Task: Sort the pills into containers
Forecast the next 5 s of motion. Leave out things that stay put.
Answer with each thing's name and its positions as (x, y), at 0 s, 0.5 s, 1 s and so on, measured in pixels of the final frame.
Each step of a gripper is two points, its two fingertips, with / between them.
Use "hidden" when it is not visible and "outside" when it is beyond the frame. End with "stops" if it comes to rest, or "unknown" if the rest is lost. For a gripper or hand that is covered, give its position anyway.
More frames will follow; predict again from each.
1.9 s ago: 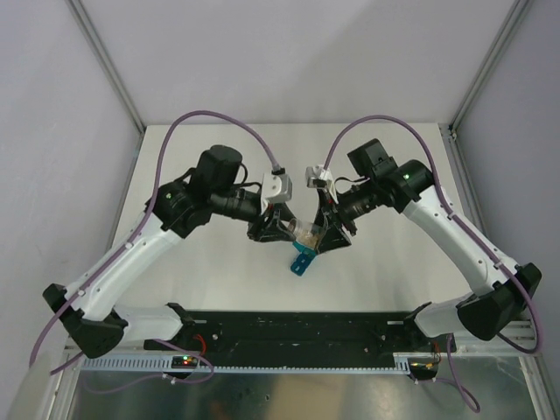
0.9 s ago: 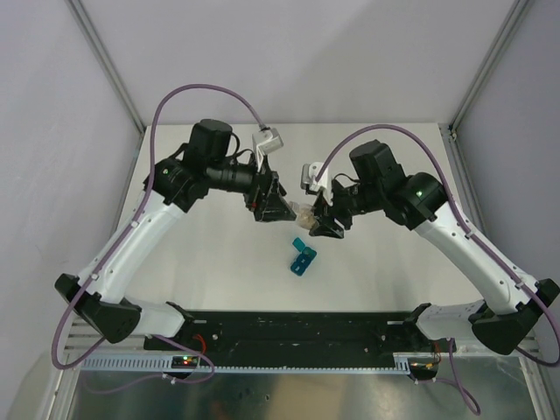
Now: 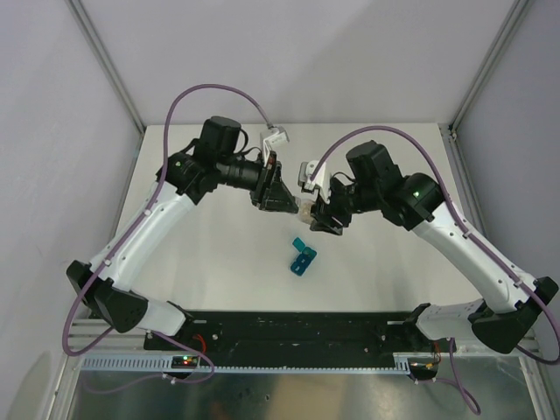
clear pill bottle: (305, 210) (306, 229) (300, 236) (304, 220) (304, 208) (305, 208) (305, 209) (307, 217) (307, 232) (304, 230) (303, 217)
robot's left gripper: (295, 203)/(299, 210) (298, 222)/(298, 234) (298, 225)/(297, 257) (285, 195)/(294, 221) (292, 195)/(299, 206) (293, 196)/(299, 207) (294, 200)/(298, 207) (297, 206)/(300, 214) (300, 227)/(299, 241) (296, 210)/(299, 243) (288, 191)/(297, 207)
robot's right gripper: (311, 226)/(314, 207) (313, 247)/(312, 232) (312, 253)/(308, 240) (311, 237)/(311, 218) (310, 223)/(314, 203) (311, 222)/(315, 202) (312, 223)/(316, 203) (313, 230)/(316, 212) (316, 253)/(312, 240) (313, 243)/(311, 228) (312, 231)/(314, 211)

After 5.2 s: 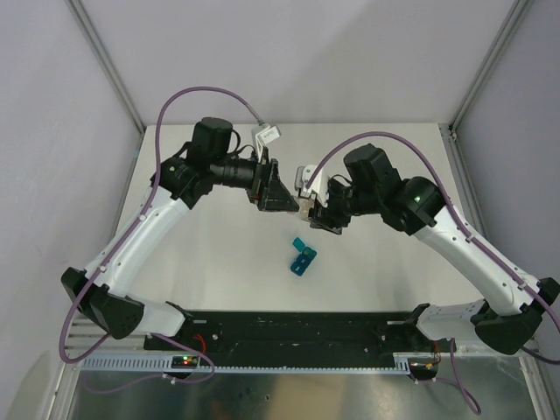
clear pill bottle: (305, 210) (305, 209) (306, 213) (308, 224) (309, 227) (312, 221) (313, 214) (312, 209) (312, 207) (311, 213) (307, 213)
robot's left gripper: (290, 195)/(299, 207) (294, 198)/(300, 207) (295, 203)/(298, 208) (299, 218)/(300, 229) (301, 220)/(302, 231) (303, 213)/(306, 222) (303, 206)/(308, 211) (302, 202)/(308, 206) (301, 201)/(307, 202) (302, 206)/(306, 211) (301, 209)/(305, 216)
robot's right gripper: (311, 223)/(315, 203) (312, 221)/(315, 202) (312, 223)/(315, 203) (315, 242)/(314, 225) (315, 245)/(315, 229) (318, 237)/(320, 219) (318, 229)/(322, 210) (318, 224)/(323, 206) (318, 222)/(324, 203) (316, 230)/(320, 213) (316, 234)/(319, 217)

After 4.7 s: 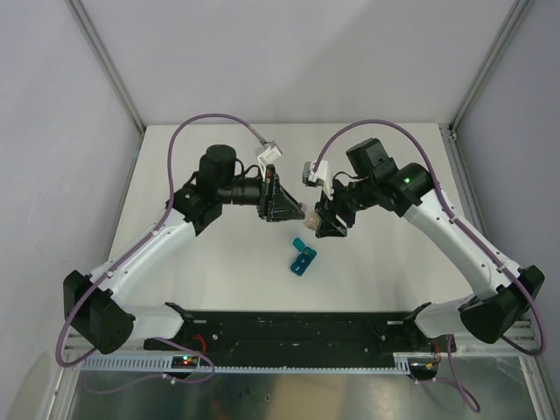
clear pill bottle: (311, 217) (304, 210) (303, 209) (303, 208) (303, 207) (304, 205) (268, 194) (235, 202) stops
robot's left gripper: (301, 209)/(305, 216) (300, 211)/(307, 223) (299, 207)/(308, 221) (303, 203)/(309, 215) (307, 208)/(311, 215) (303, 203)/(308, 210) (260, 190)/(269, 195) (227, 196)/(238, 202) (226, 196)/(237, 202) (229, 200)/(239, 206) (227, 200)/(244, 209)
robot's right gripper: (316, 233)/(319, 217) (311, 228)/(313, 211) (309, 228)/(312, 211) (309, 227)/(312, 210) (310, 227)/(313, 210) (309, 234)/(315, 204) (314, 229)/(323, 199) (318, 223)/(333, 196) (323, 228)/(339, 205) (324, 235)/(340, 212) (324, 236)/(339, 212)

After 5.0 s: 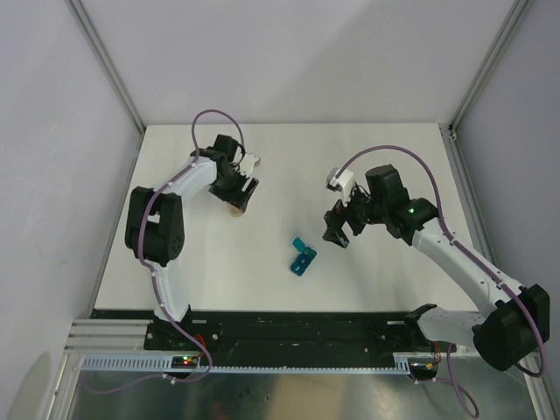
robot's left gripper: (227, 200)/(244, 210) (220, 188)/(243, 201) (240, 204)/(261, 224) (271, 232)/(287, 255) (291, 248)/(307, 268) (291, 256)/(307, 274) (290, 261)/(304, 275) (291, 262)/(303, 275) (292, 260)/(304, 273) stops
robot's right gripper: (324, 236)/(339, 213) (328, 236)/(344, 213) (335, 226)/(353, 205) (346, 218)/(366, 201) (354, 216)/(375, 200) (353, 216)/(374, 200) stops

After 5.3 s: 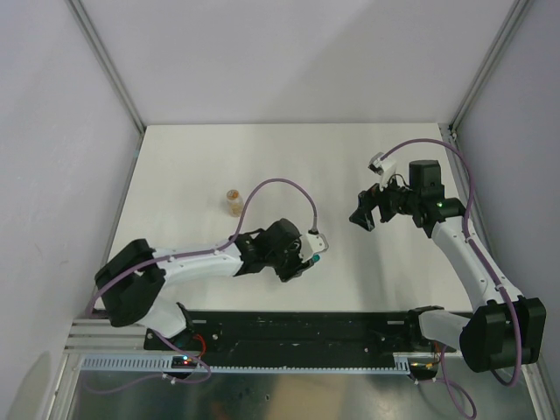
teal pill organizer: (307, 259) (314, 253) (317, 250) (317, 250) (317, 248) (317, 246) (318, 244) (318, 243) (318, 242) (319, 238) (320, 234)
robot's left gripper: (296, 262)/(300, 274) (302, 253)/(304, 268) (303, 250)/(304, 265) (303, 250)/(304, 265) (303, 249)/(304, 264) (301, 247)/(303, 261) (302, 244)/(304, 259) (302, 244)/(304, 259) (302, 244)/(304, 258) (304, 239)/(306, 254) (304, 233)/(307, 248)
robot's right gripper: (350, 218)/(370, 201) (336, 224)/(352, 207) (325, 219)/(338, 203) (317, 227)/(326, 210) (317, 232)/(325, 216) (316, 244)/(322, 227) (316, 244)/(322, 227) (317, 244)/(323, 227) (318, 240)/(323, 226) (319, 241)/(323, 231) (319, 238)/(320, 234)

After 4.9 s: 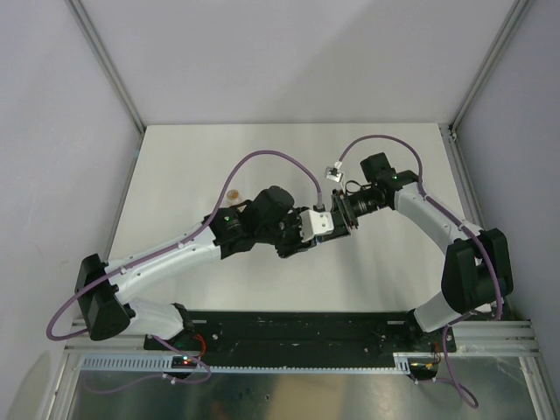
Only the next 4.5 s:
teal pill organizer: (320, 234) hidden hidden hidden hidden hidden hidden (321, 220) (322, 217) (325, 216)
robot's left gripper: (304, 234)/(307, 249) (304, 232)/(308, 247) (306, 228)/(311, 246) (306, 225)/(311, 244) (306, 226)/(311, 239) (307, 226)/(311, 240) (304, 221)/(312, 243) (303, 212)/(314, 244) (299, 195)/(310, 226) (312, 216)/(319, 234)
robot's right gripper: (319, 239)/(320, 234) (321, 235)/(321, 233) (322, 232)/(323, 230) (323, 229)/(323, 228) (323, 229)/(324, 227) (322, 227)/(323, 226) (323, 226)/(323, 226) (327, 222)/(327, 221) (330, 216)/(331, 214) (328, 218)/(329, 215)

